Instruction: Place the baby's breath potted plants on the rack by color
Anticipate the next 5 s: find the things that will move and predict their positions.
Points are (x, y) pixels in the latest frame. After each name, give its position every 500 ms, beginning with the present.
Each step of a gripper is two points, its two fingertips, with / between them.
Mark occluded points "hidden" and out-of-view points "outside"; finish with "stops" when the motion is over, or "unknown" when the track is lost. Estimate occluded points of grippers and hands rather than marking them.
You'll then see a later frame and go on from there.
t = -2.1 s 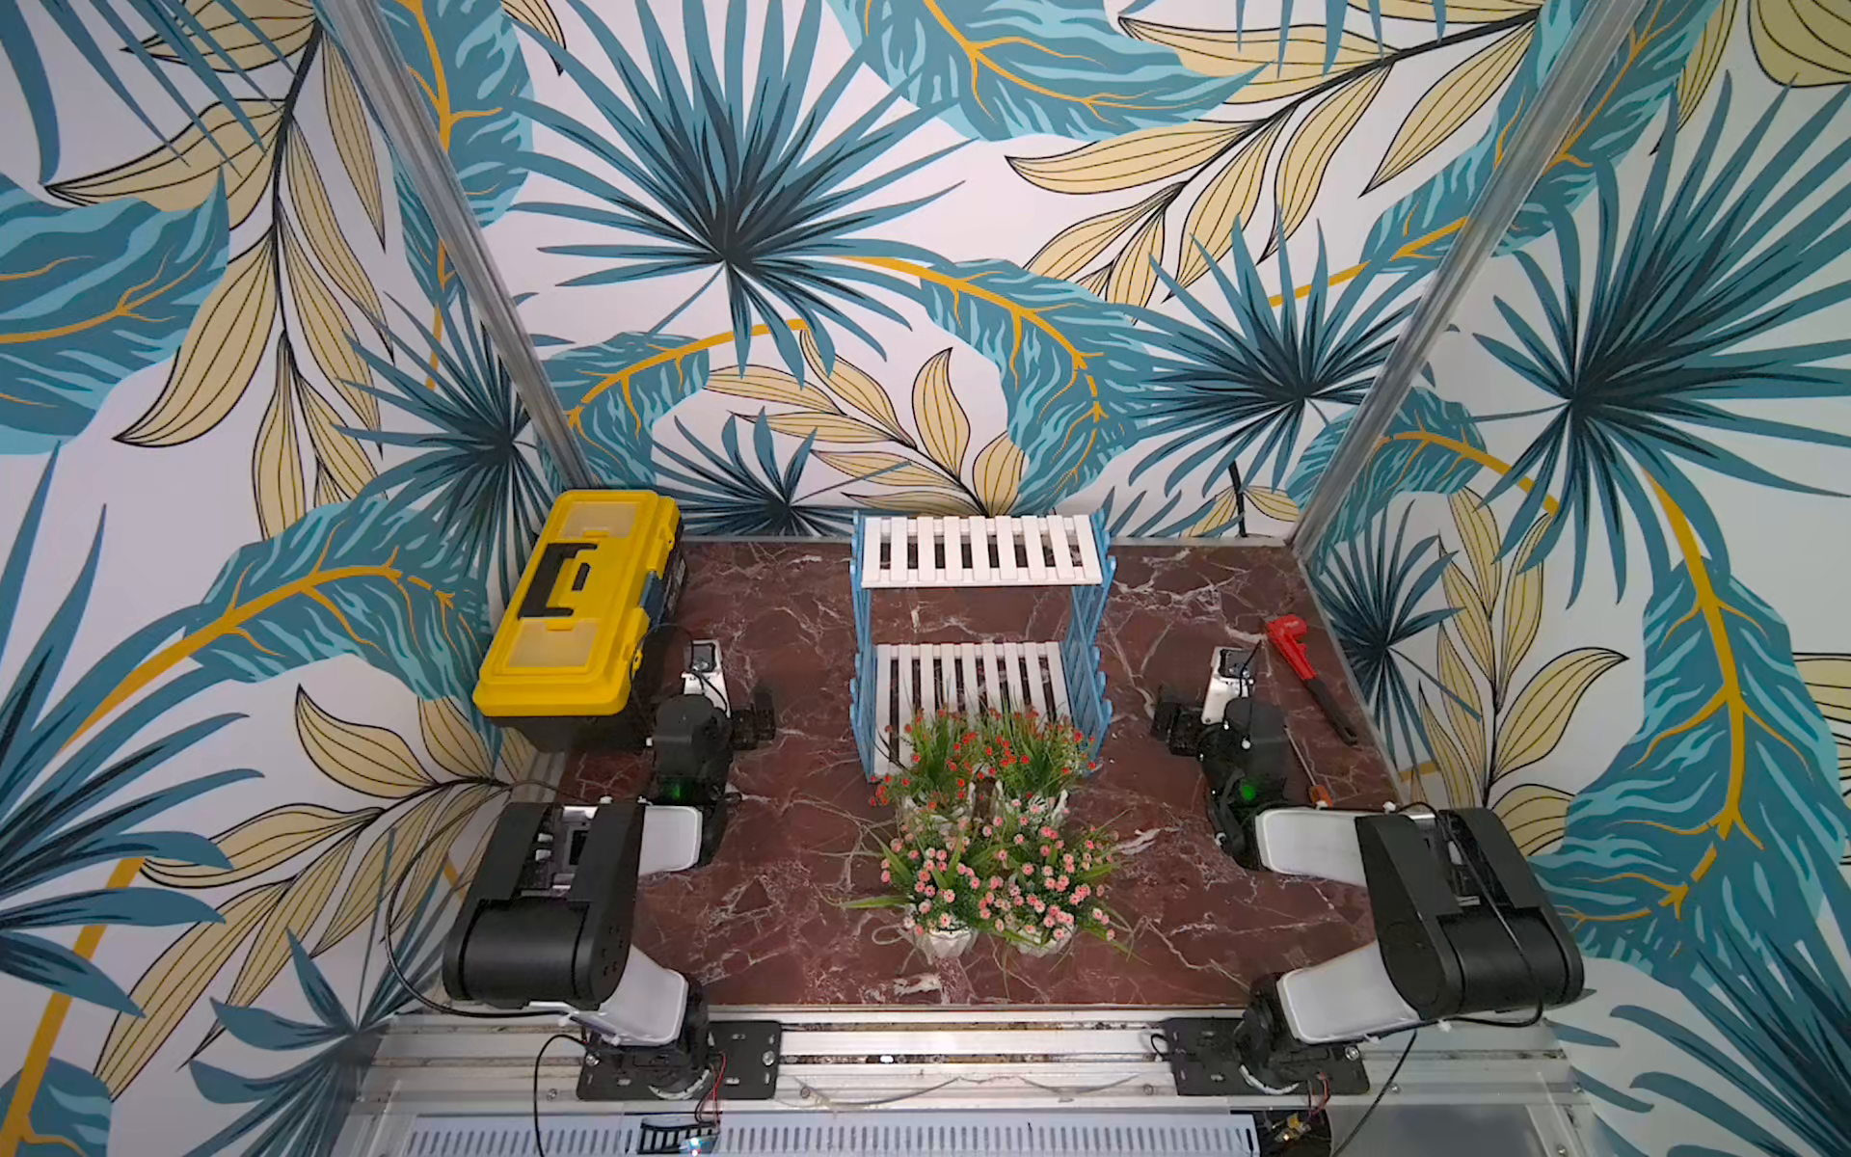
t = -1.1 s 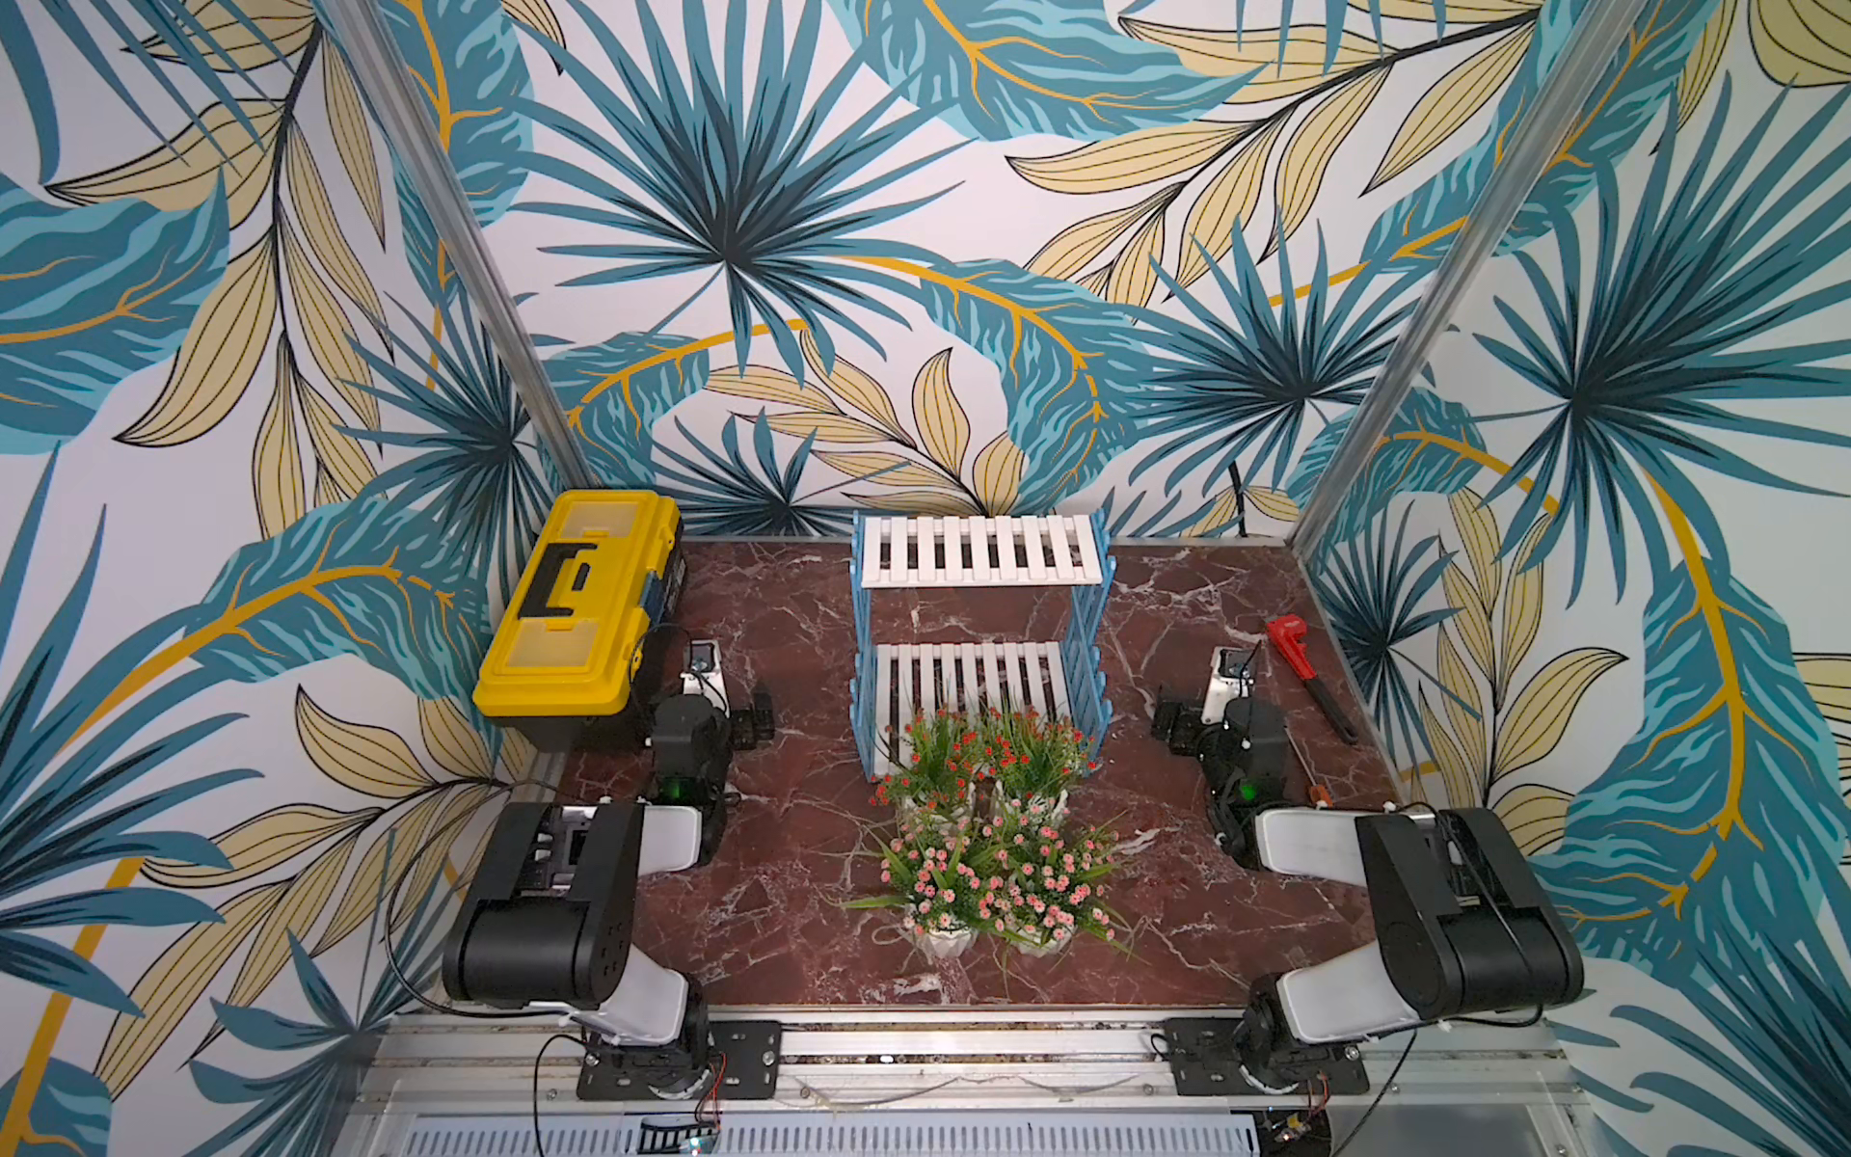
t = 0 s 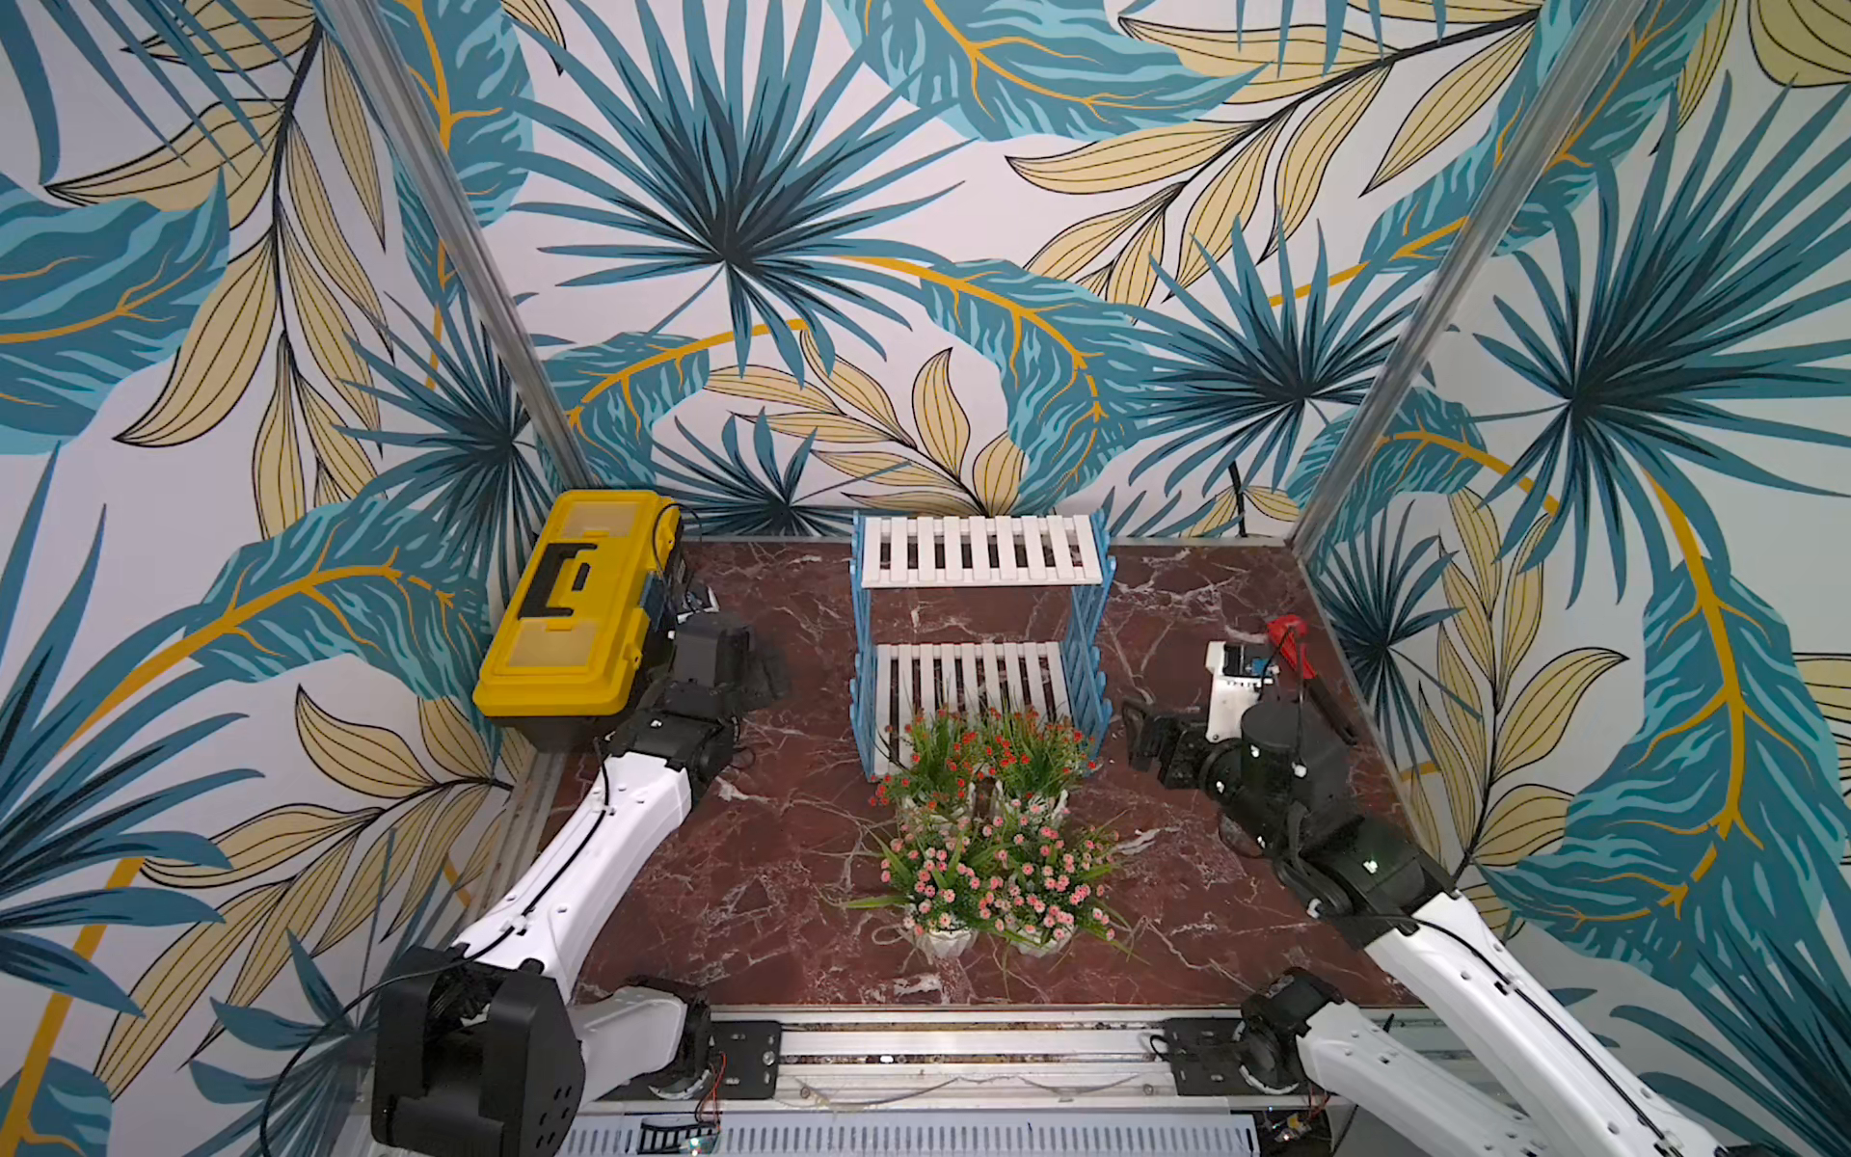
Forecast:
pink flower potted plant: (1044, 882) (1044, 882) (1037, 882) (1035, 880) (1034, 877) (1032, 874) (1035, 862) (1035, 859) (1061, 850) (1054, 765) (1046, 679)
right gripper: (1215, 668)/(1255, 668) (1118, 798)/(1168, 779) (1069, 905)/(1128, 873) (1050, 921)/(1113, 888) (1035, 916)/(1102, 883) (1021, 911)/(1090, 879) (1009, 900)/(1079, 874) (1015, 894)/(1073, 874) (1044, 882)/(1102, 865) (1036, 797)/(1094, 778) (1028, 711)/(1086, 691)

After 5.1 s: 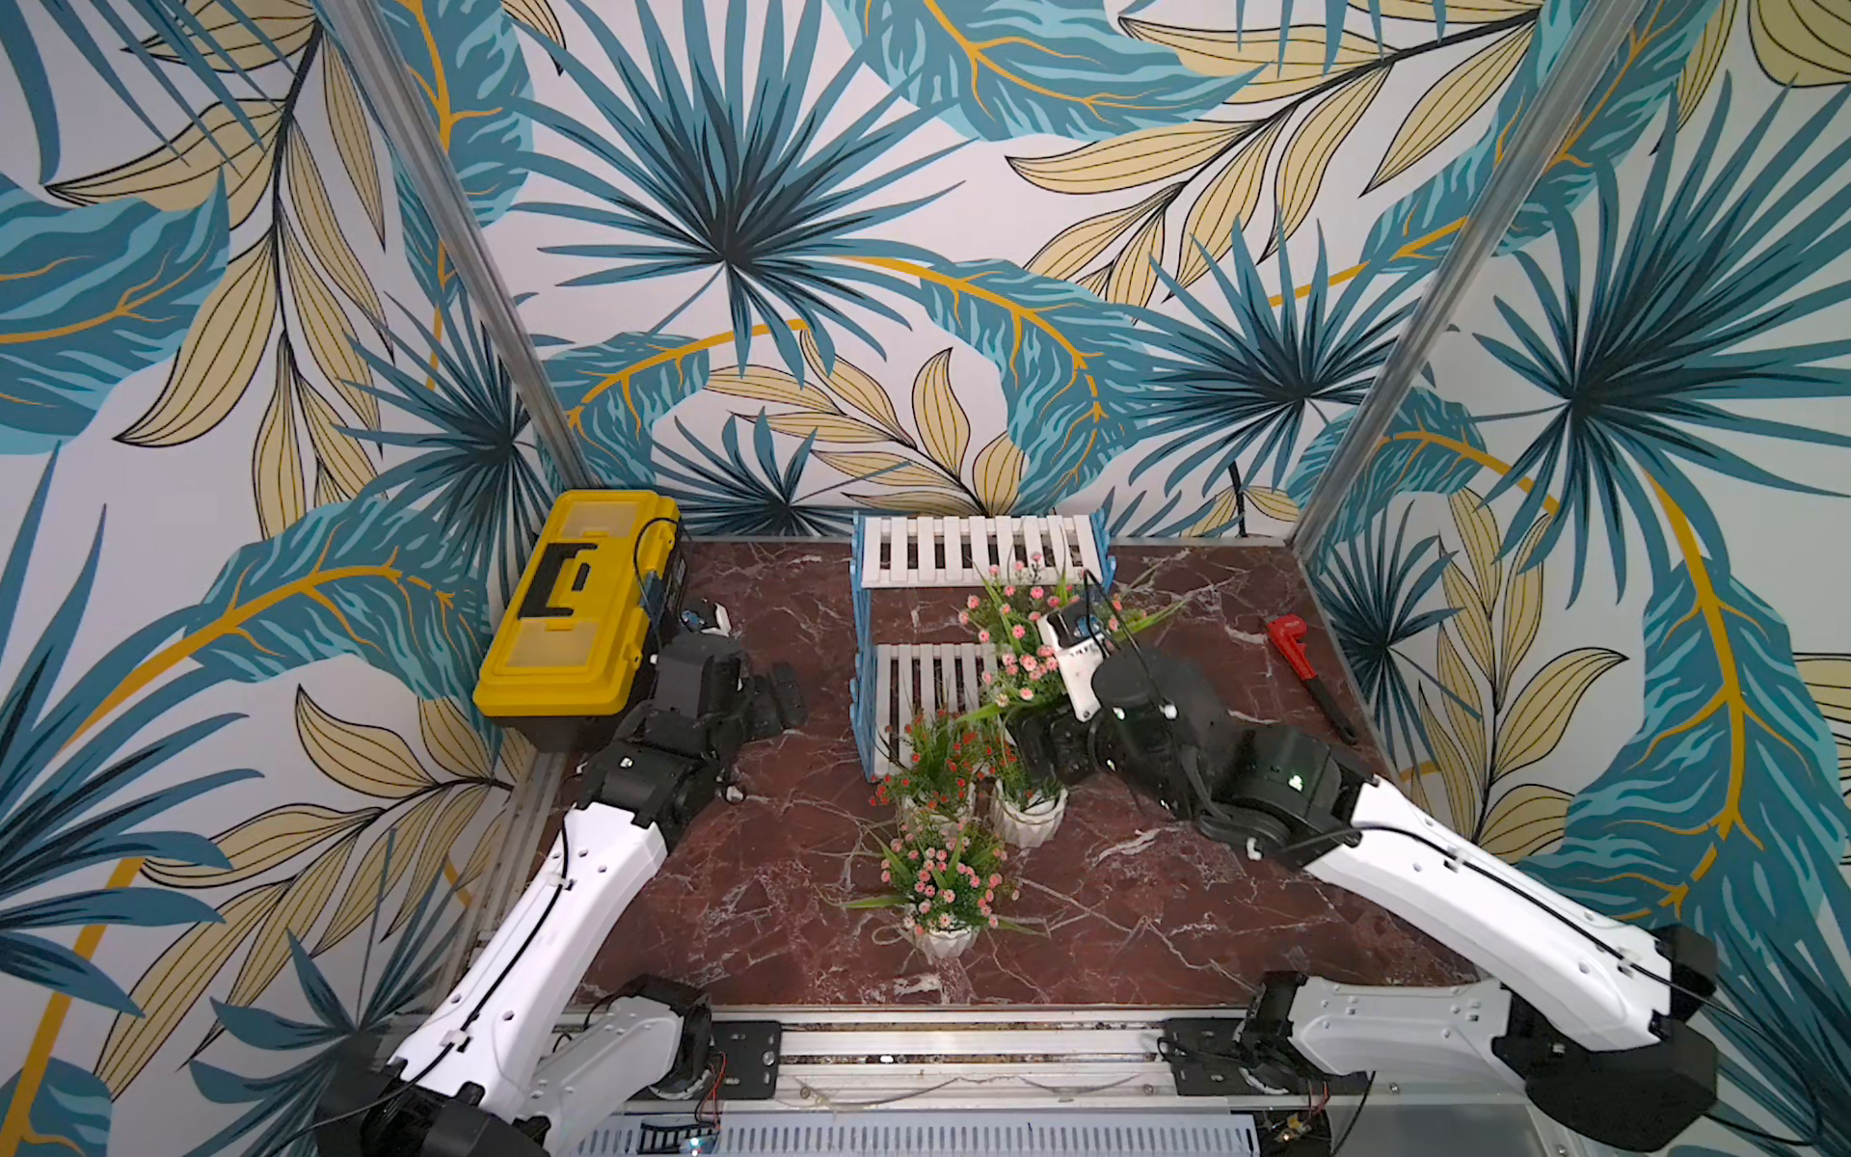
pink flower potted plant: (1044, 662) (1039, 582) (1034, 502) (1032, 492) stops
left gripper: (694, 631)/(723, 633) (692, 627)/(720, 630) (689, 623)/(718, 626) (691, 622)/(720, 625) (691, 622)/(720, 625) (693, 622)/(722, 625) (701, 620)/(730, 623) (712, 616)/(740, 619) (714, 607)/(743, 610) stops
right gripper: (1027, 694)/(1085, 674) (1019, 621)/(1078, 603) (1011, 547)/(1071, 532) (1006, 538)/(1067, 524) (1006, 538)/(1067, 524) (1001, 534)/(1073, 518) (1004, 525)/(1084, 507) (1015, 512)/(1096, 495) (1102, 515)/(1177, 498) (1066, 680)/(1130, 653) (1030, 845)/(1083, 808)

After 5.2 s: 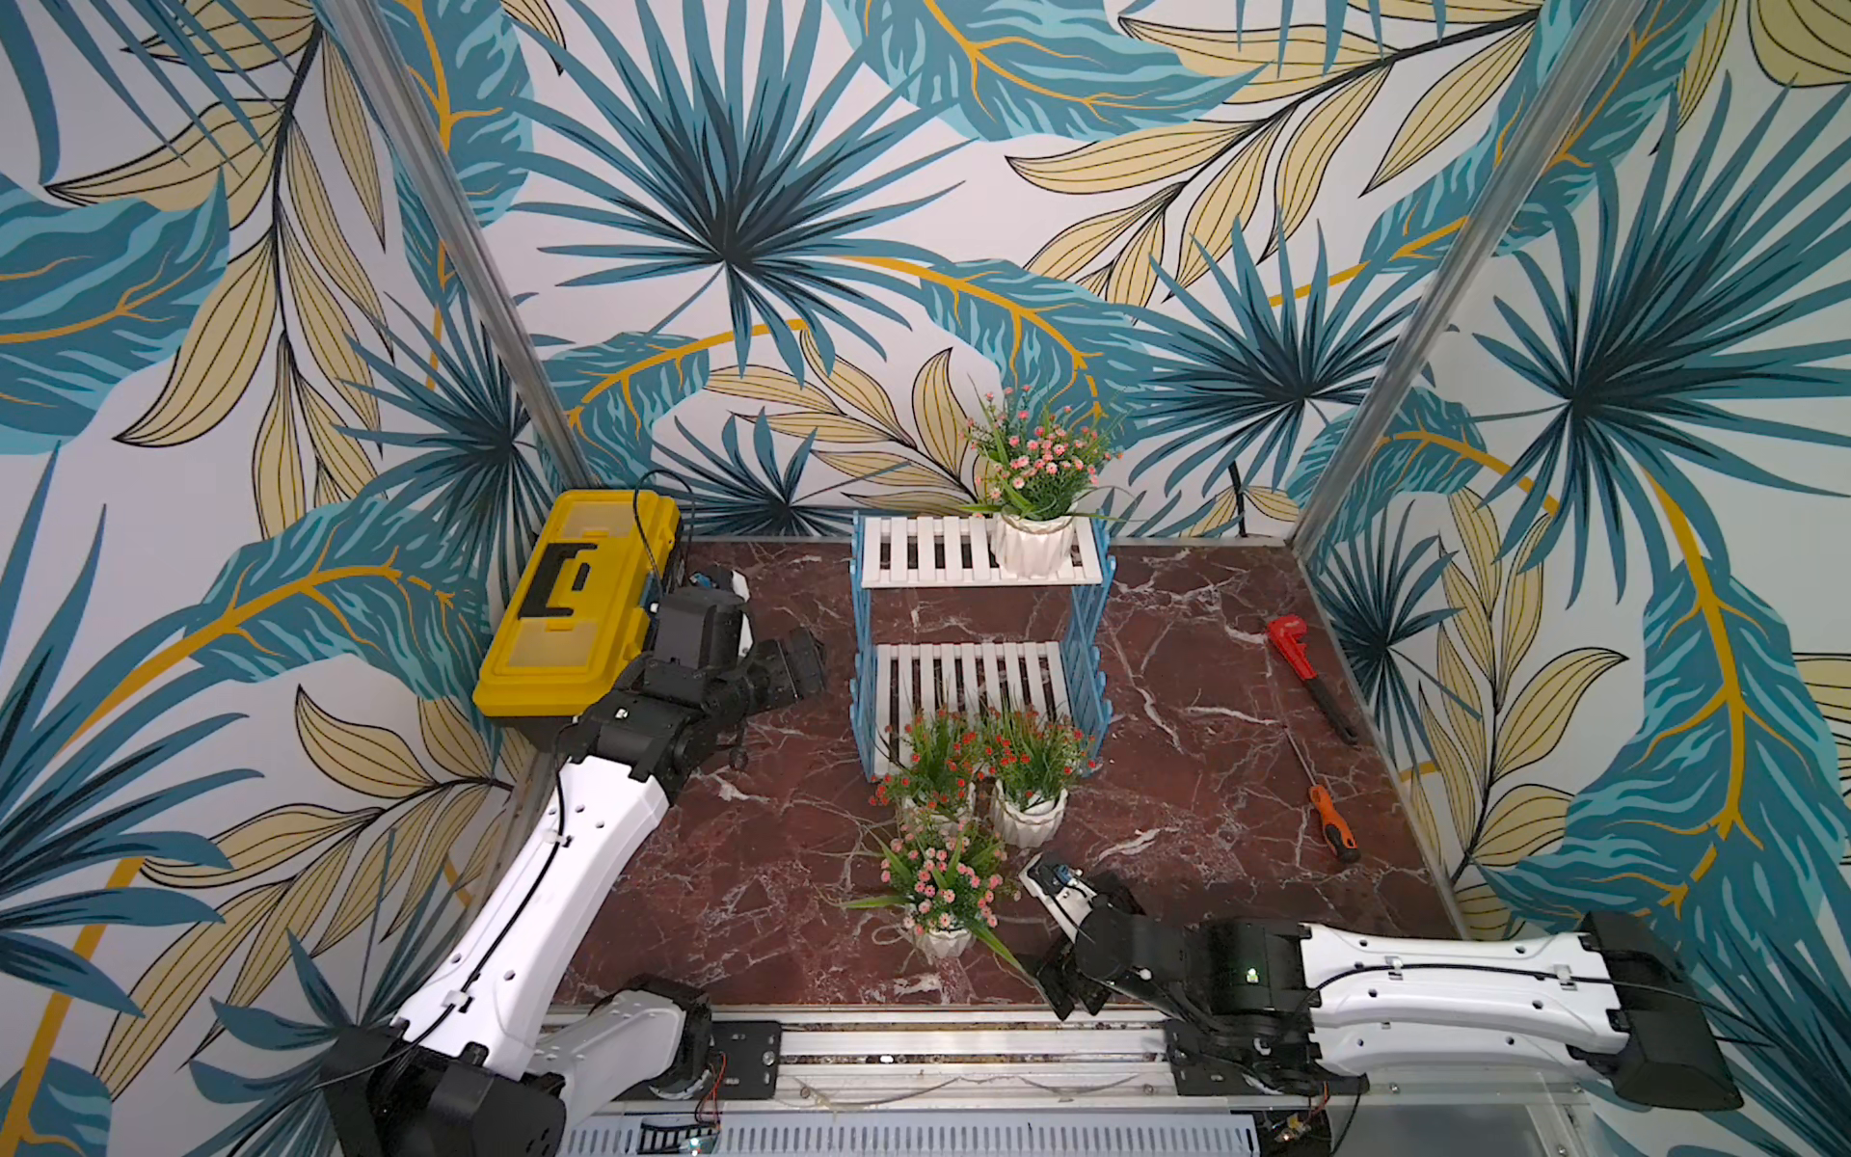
pink flower potted plant: (940, 888) (934, 888) (925, 882) (914, 876) (907, 874) (906, 868) (920, 840) (908, 743) (892, 581) (897, 540) (904, 508)
left gripper: (717, 599)/(746, 602) (717, 599)/(746, 602) (712, 596)/(740, 599) (709, 602)/(737, 605) (706, 602)/(735, 605) (702, 602)/(731, 605) (685, 606)/(714, 609) (672, 629)/(701, 632) (663, 652)/(692, 655) (668, 662)/(696, 665) (673, 671)/(702, 674)
right gripper: (1015, 911)/(1064, 871) (954, 920)/(1001, 874) (914, 928)/(963, 876) (897, 923)/(943, 871) (892, 915)/(933, 871) (894, 905)/(932, 865) (906, 878)/(947, 837) (896, 779)/(940, 740) (877, 613)/(926, 580) (879, 576)/(932, 548) (883, 549)/(939, 526)

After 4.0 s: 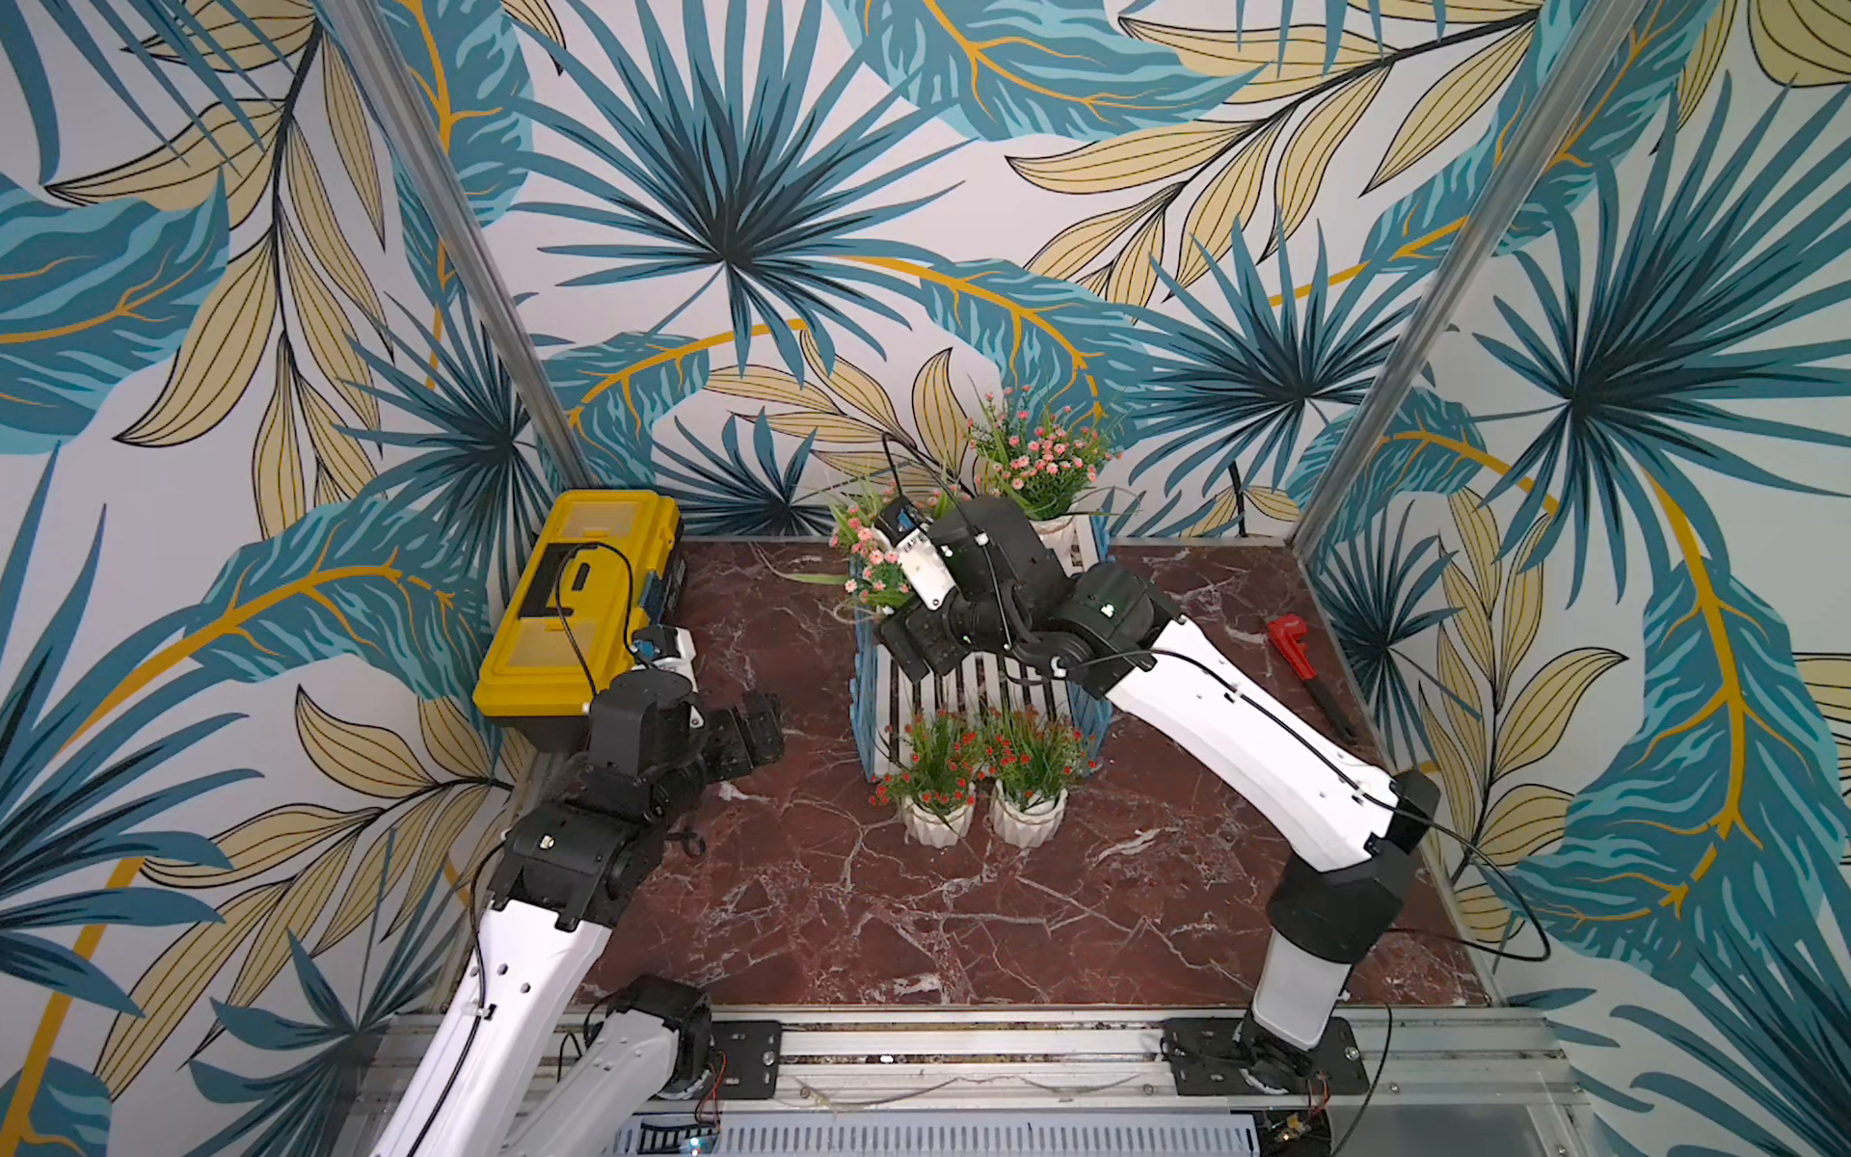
pink flower potted plant: (891, 570) (898, 538) (904, 506) (906, 492) (908, 488) stops
left gripper: (662, 654)/(691, 657) (668, 663)/(697, 666) (674, 672)/(703, 675) (680, 683)/(709, 686) (685, 688)/(714, 691) stops
right gripper: (876, 602)/(925, 570) (880, 574)/(932, 547) (883, 547)/(939, 524) (882, 535)/(940, 515) (885, 532)/(943, 512) (885, 529)/(949, 512) (885, 529)/(957, 510) (885, 529)/(963, 509) stops

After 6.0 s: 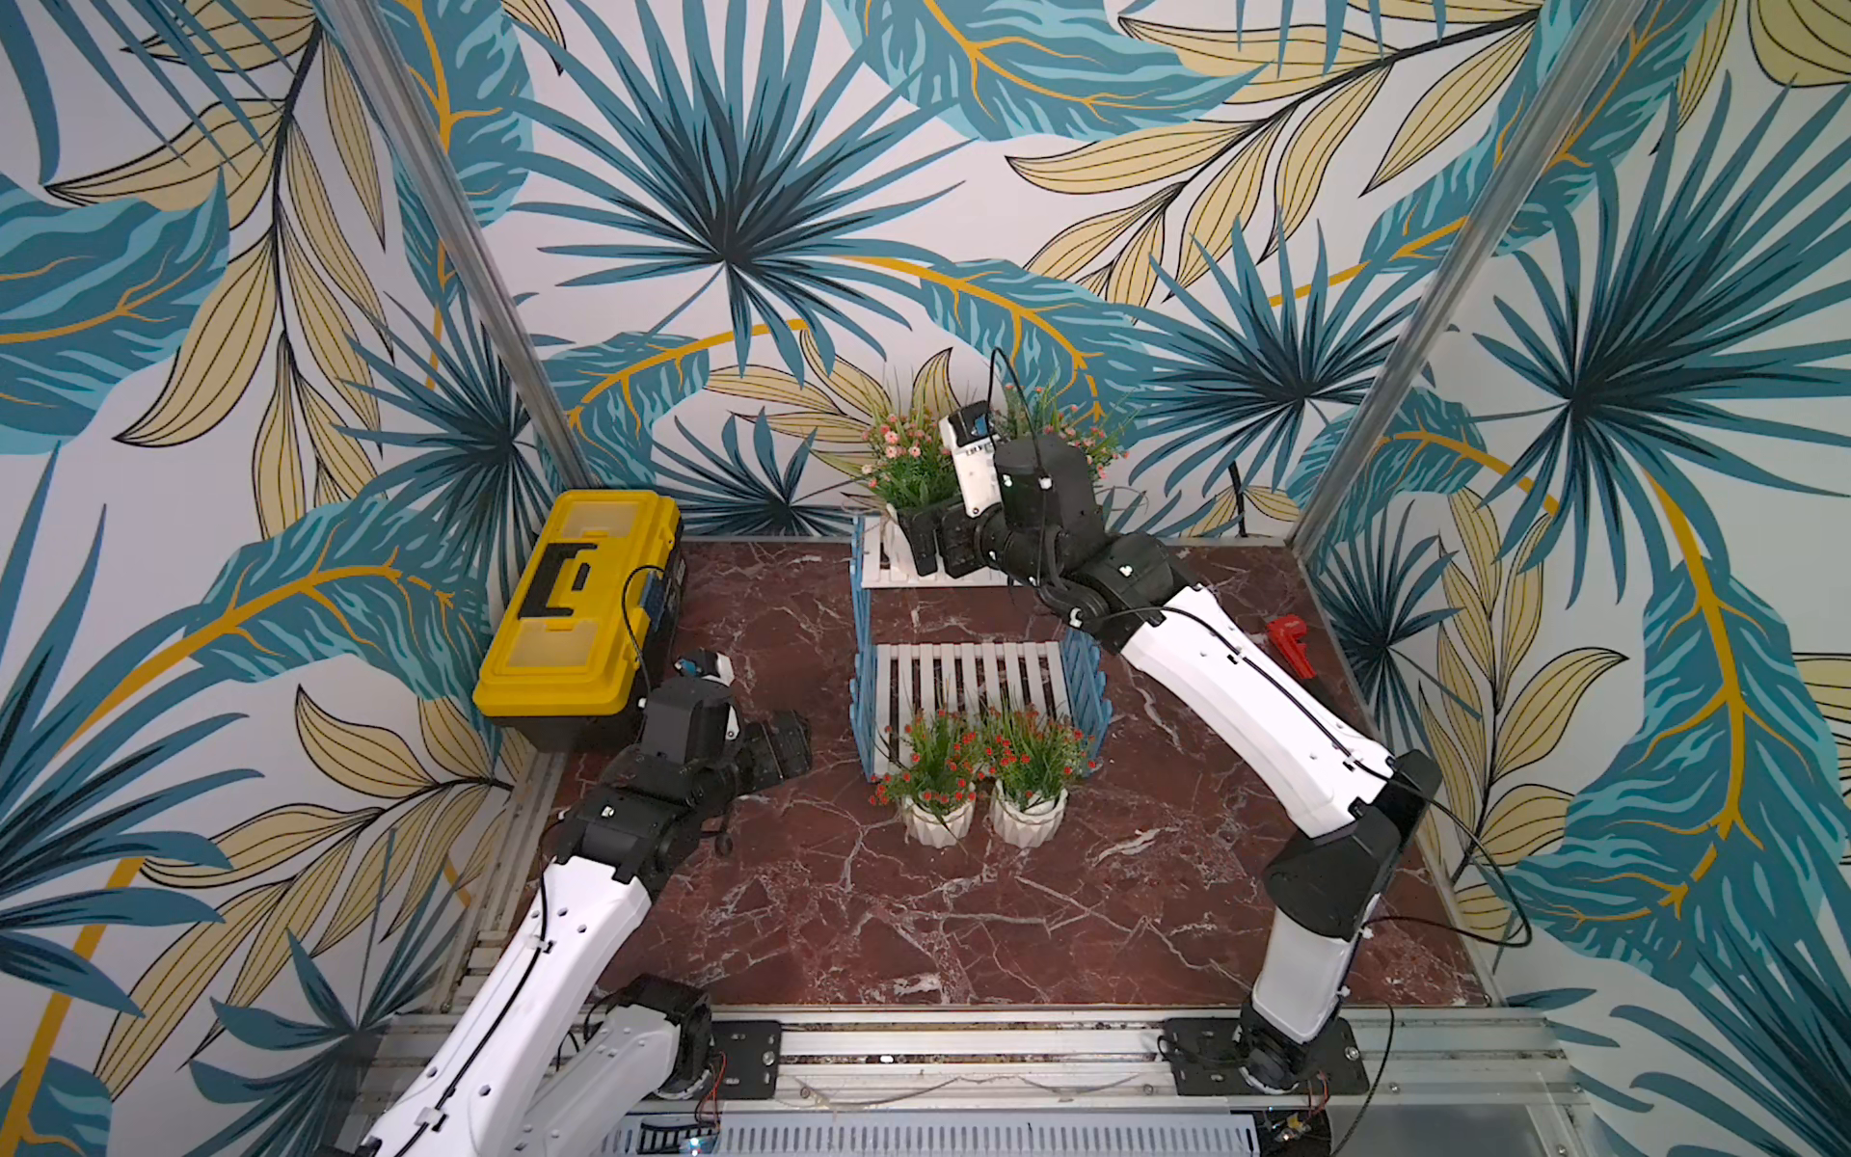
red flower potted plant: (934, 778) (934, 778) (934, 778) (934, 778) (935, 778) (936, 776) (937, 775) (940, 775) (931, 778) (934, 738) (929, 683)
left gripper: (706, 677)/(735, 683) (776, 740)/(813, 755) (840, 792)/(887, 816) (877, 805)/(938, 830) (901, 809)/(970, 835) (905, 800)/(973, 824) (910, 793)/(975, 816) (914, 793)/(969, 813) (905, 795)/(960, 813) (905, 758)/(960, 775) (903, 704)/(960, 716)
right gripper: (923, 506)/(1001, 486) (984, 577)/(1057, 558) (1033, 635)/(1103, 617) (1038, 641)/(1108, 624) (1039, 646)/(1109, 629) stops

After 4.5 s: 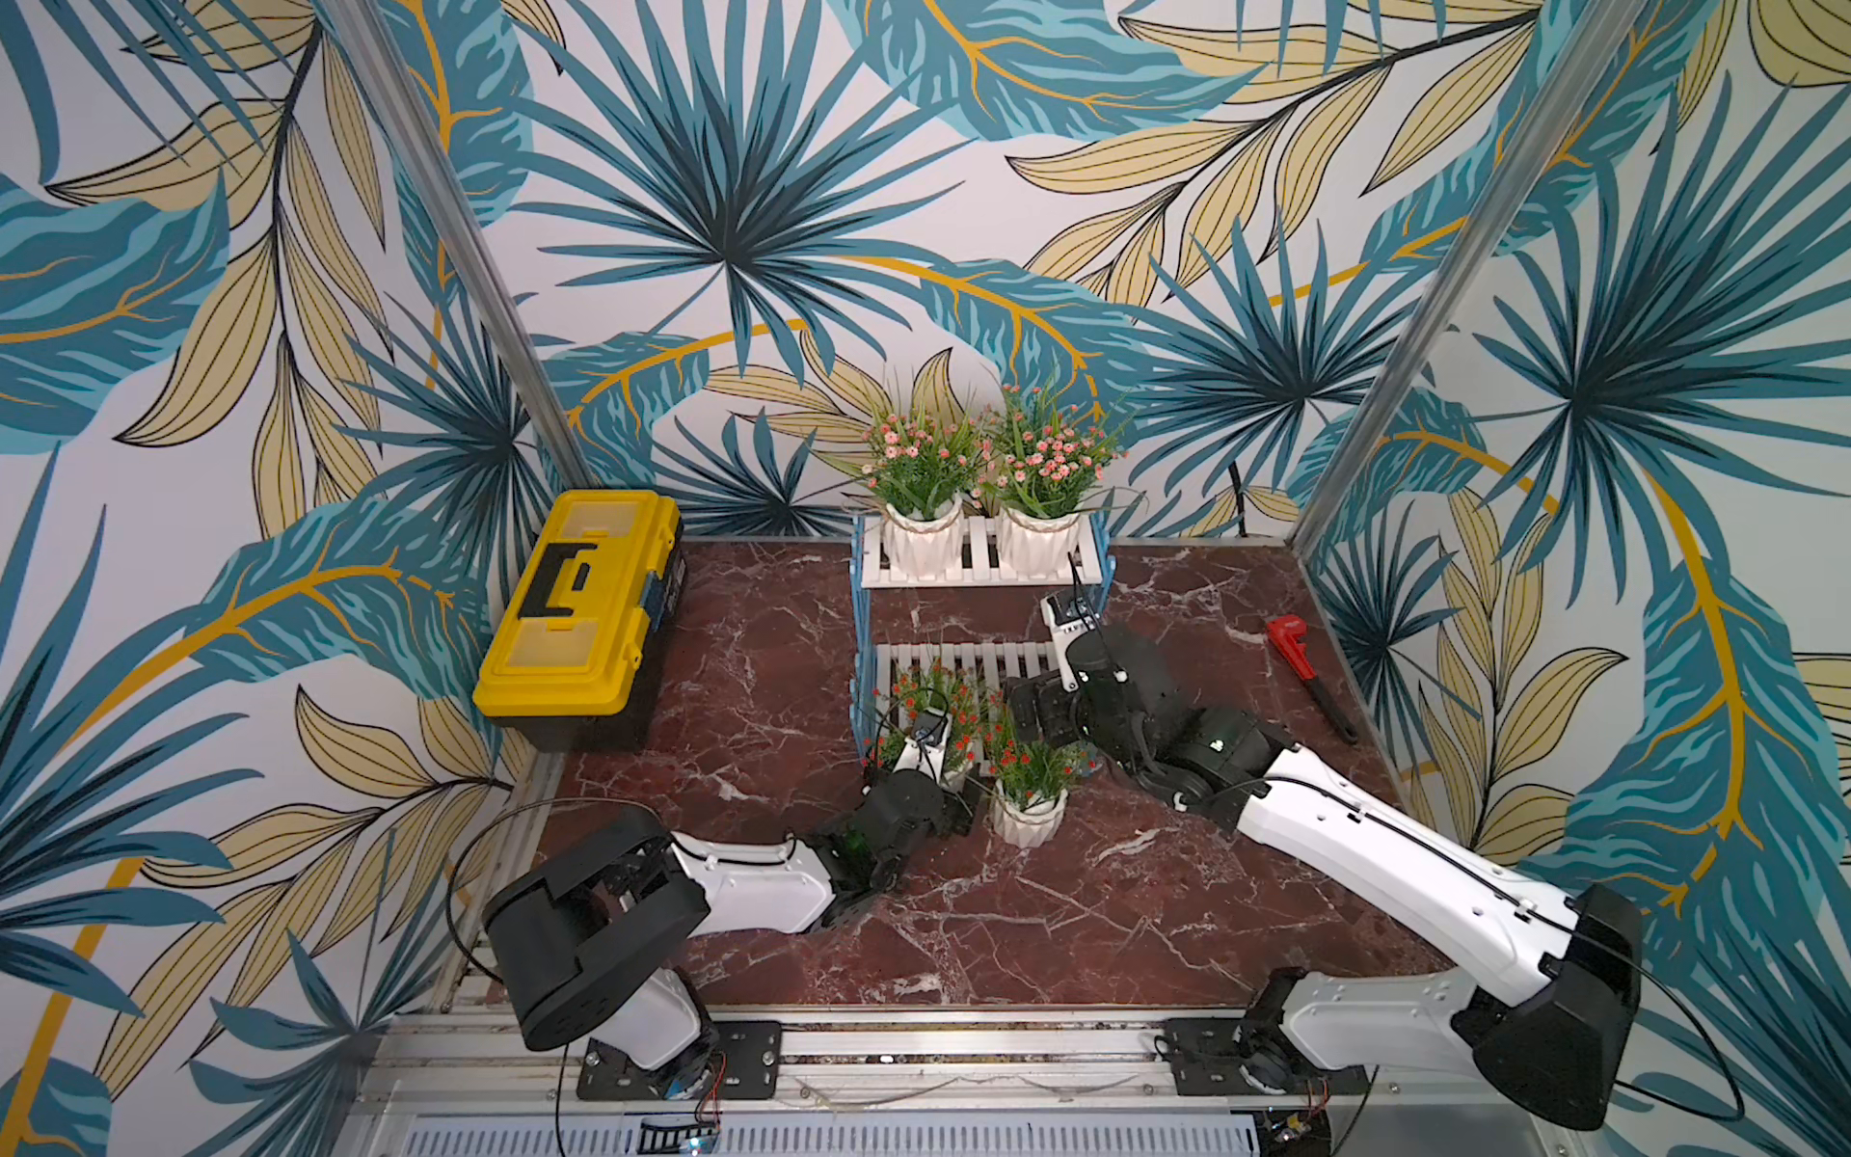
red flower potted plant: (934, 738) (929, 683) stops
left gripper: (905, 758)/(960, 775) (903, 704)/(960, 716) (902, 697)/(960, 709) (900, 697)/(963, 709) (893, 697)/(965, 709) (885, 701)/(960, 713) (899, 741)/(970, 761) (964, 794)/(1024, 832) (987, 784)/(1050, 827) (999, 776)/(1063, 814) (1006, 775)/(1064, 810)
right gripper: (1027, 651)/(1096, 633) (1027, 651)/(1096, 633) (1032, 651)/(1102, 633) (1038, 656)/(1107, 639) (1038, 657)/(1108, 639) (1038, 657)/(1108, 639) (1038, 654)/(1108, 637) (1031, 641)/(1100, 624) (1032, 637)/(1102, 619) (1073, 636)/(1142, 621) (1102, 642)/(1171, 631)

